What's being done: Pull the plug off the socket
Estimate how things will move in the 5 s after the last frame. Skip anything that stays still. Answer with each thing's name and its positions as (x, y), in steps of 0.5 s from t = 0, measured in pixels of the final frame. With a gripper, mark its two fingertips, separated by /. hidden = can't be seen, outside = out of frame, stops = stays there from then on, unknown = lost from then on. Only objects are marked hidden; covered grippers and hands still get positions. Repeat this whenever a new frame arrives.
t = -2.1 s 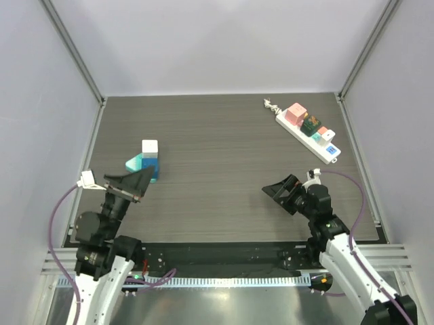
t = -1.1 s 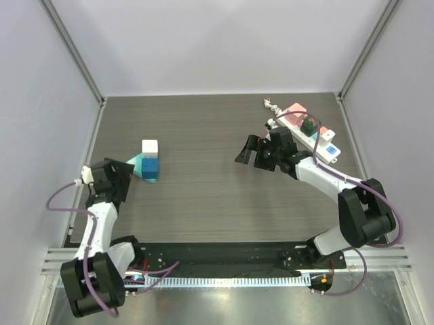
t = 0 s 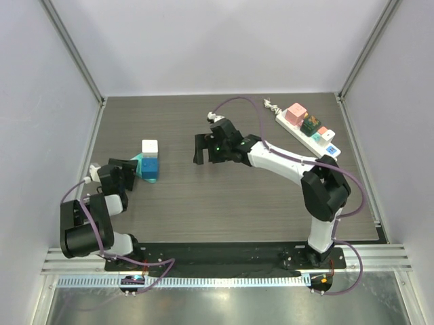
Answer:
teal triangular socket: (143, 167) (147, 165) (155, 163) (157, 163) (157, 161) (157, 159) (158, 157) (163, 155) (166, 156) (170, 156) (171, 155)
blue cube plug: (150, 168) (155, 167) (164, 164) (170, 163) (170, 161) (170, 159) (171, 157) (176, 155) (179, 157) (183, 157) (190, 154)
white cube plug: (150, 149) (154, 147) (162, 145) (163, 145) (162, 143) (163, 141) (164, 140) (168, 138) (172, 139) (176, 139) (178, 140)
robot's left gripper: (133, 175)/(135, 161) (138, 170)/(140, 162) (147, 168)/(150, 162) (149, 167)/(152, 162) (149, 165)/(152, 160) (151, 163)/(153, 158) (151, 162)/(154, 156) (154, 158)/(158, 153) (158, 159)/(162, 154) (161, 160)/(165, 155) (163, 160)/(167, 155)
robot's right gripper: (194, 161)/(215, 158) (165, 163)/(185, 161) (163, 163)/(183, 162) (161, 166)/(182, 163) (162, 164)/(182, 161) (164, 156)/(178, 155) (163, 157)/(177, 156) (169, 153)/(182, 154) (174, 154)/(187, 156) (180, 153)/(192, 156) (180, 154)/(194, 154)

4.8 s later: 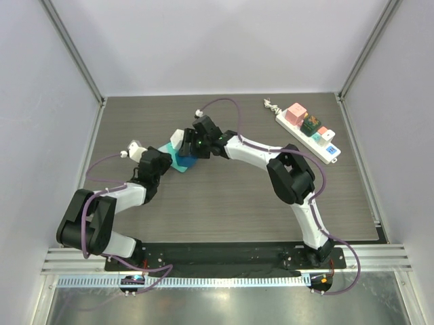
teal triangular socket: (173, 155) (167, 156) (164, 156) (165, 164) (165, 179) (164, 186) (168, 189) stops
blue cube plug: (186, 156) (195, 150) (209, 144) (219, 147) (220, 153) (231, 149) hidden (232, 149) stops
white cube plug: (180, 139) (175, 140) (173, 141) (174, 148) (176, 163) (174, 170) (179, 172) stops
robot's left gripper: (163, 159)/(167, 154) (162, 159)/(166, 154) (155, 160)/(159, 155) (157, 164)/(161, 159) (157, 182)/(161, 177) (155, 191)/(159, 186) (160, 194)/(164, 189) stops
robot's right gripper: (181, 154)/(194, 155) (181, 151)/(195, 151) (202, 139)/(215, 142) (215, 144)/(226, 147) (215, 151)/(224, 153) (228, 147)/(246, 149) (206, 171)/(224, 170) (183, 173)/(201, 173) (176, 168)/(192, 169) (174, 168)/(189, 170) (175, 168)/(186, 169)

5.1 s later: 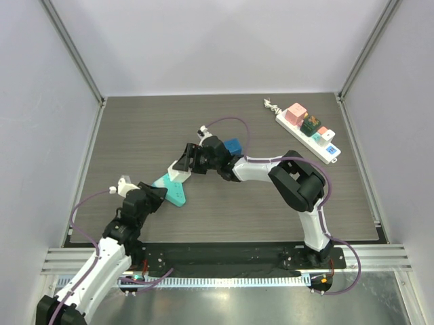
teal triangular socket: (170, 189) (171, 190) (171, 190) (172, 189) (174, 188) (175, 187) (176, 187) (176, 186) (180, 186) (180, 185) (175, 184)
white cube plug: (179, 172) (181, 173) (179, 173) (183, 171) (185, 171) (187, 170) (187, 170) (188, 169) (194, 170) (196, 168) (202, 158)
robot's left gripper: (161, 194)/(165, 190) (163, 194)/(167, 190) (161, 197)/(165, 192) (163, 195)/(166, 192) (158, 203)/(169, 192) (162, 201)/(174, 192) (169, 193)/(176, 188) (172, 189)/(177, 186) (175, 190)/(179, 187) (174, 189)/(178, 185) (169, 187)/(173, 183)
robot's right gripper: (175, 168)/(186, 169) (180, 168)/(190, 171) (174, 169)/(187, 169) (177, 168)/(190, 169) (181, 168)/(193, 169) (182, 167)/(194, 169) (182, 167)/(193, 170) (184, 166)/(196, 169) (192, 167)/(202, 170) (195, 165)/(205, 168) (202, 160)/(214, 161)

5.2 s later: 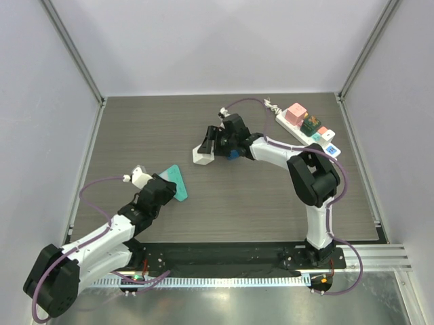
teal triangular socket: (173, 183) (173, 183) (171, 182) (159, 168) (146, 146) (144, 141) stops
white power strip: (308, 136) (308, 136) (308, 136) (308, 136) (308, 136) (308, 136) (308, 136) (306, 137) (291, 145) (278, 152) (278, 152)
pink cube plug: (296, 114) (296, 114) (296, 114) (296, 114) (296, 114) hidden (296, 114) (295, 114) (291, 120) (289, 126) (289, 126)
dark green cube plug: (311, 125) (311, 125) (311, 125) (311, 125) (311, 125) hidden (311, 125) (309, 126) (295, 135) (285, 143) hidden
small yellow plug: (306, 115) (306, 115) (306, 115) (306, 115) hidden hidden (306, 115) (305, 116) (302, 127) (299, 137) (299, 137)
small salmon plug: (322, 131) (322, 131) (322, 131) (322, 131) (322, 131) hidden (322, 131) (321, 132) (305, 148) (292, 161) (292, 161)
small white charger: (327, 137) (327, 137) (327, 137) (327, 137) (327, 137) hidden (327, 137) (324, 139) (300, 150) (281, 160) hidden
robot's left gripper: (169, 188)/(173, 184) (169, 188)/(173, 183) (167, 186)/(172, 182) (156, 175)/(160, 170) (142, 145)/(145, 140) (141, 153)/(153, 136) (190, 154)/(207, 145) (216, 166)/(234, 163) (228, 164)/(246, 162) (251, 157)/(273, 161) (270, 162)/(292, 169)
robot's right gripper: (199, 152)/(211, 154) (200, 154)/(211, 156) (198, 148)/(215, 148) (218, 123)/(238, 121) (245, 129)/(266, 130) (294, 121)/(314, 131) (332, 112)/(348, 127) (319, 127)/(332, 142) (289, 144)/(298, 161) (296, 144)/(307, 160) (303, 153)/(312, 171)

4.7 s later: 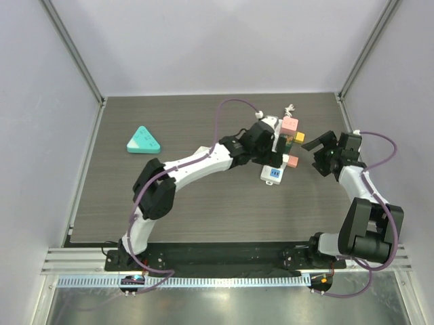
robot's left gripper: (261, 157)/(283, 163) (269, 162)/(290, 169) (274, 162)/(286, 166) (275, 162)/(283, 164) (275, 157)/(295, 162) (277, 158)/(295, 163) (278, 160)/(292, 163) (278, 159)/(292, 162) (276, 160)/(289, 163) (274, 162)/(287, 166) (282, 154)/(295, 158)
robot's right gripper: (303, 146)/(313, 163) (301, 157)/(309, 173) (294, 171)/(299, 182) (286, 174)/(292, 184) (294, 175)/(302, 186) (296, 178)/(304, 189) (290, 178)/(298, 189) (285, 171)/(293, 183) (285, 172)/(292, 182) (283, 172)/(290, 181) (280, 173)/(287, 180)

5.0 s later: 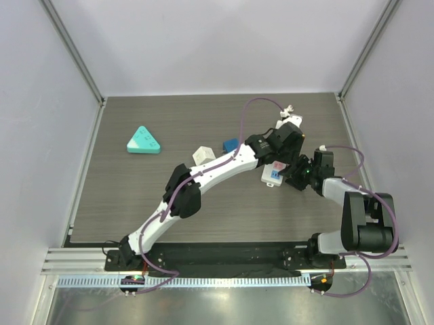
small white charger: hidden (233, 156) (230, 169) (229, 176) stops
robot's left gripper: (282, 153)/(296, 158) (240, 147)/(253, 149) (223, 176)/(236, 178) (217, 178)/(233, 181) (231, 168)/(242, 169) (272, 155)/(273, 155) (273, 161)/(273, 161) (278, 160)/(278, 160) stops
robot's right gripper: (280, 173)/(287, 180) (282, 170)/(291, 180) (289, 149)/(300, 157) (286, 152)/(298, 159) (281, 142)/(295, 149) (279, 136)/(295, 142) (276, 145)/(293, 149) (277, 145)/(291, 148) (276, 145)/(290, 148) (276, 146)/(290, 149) (277, 144)/(292, 146)

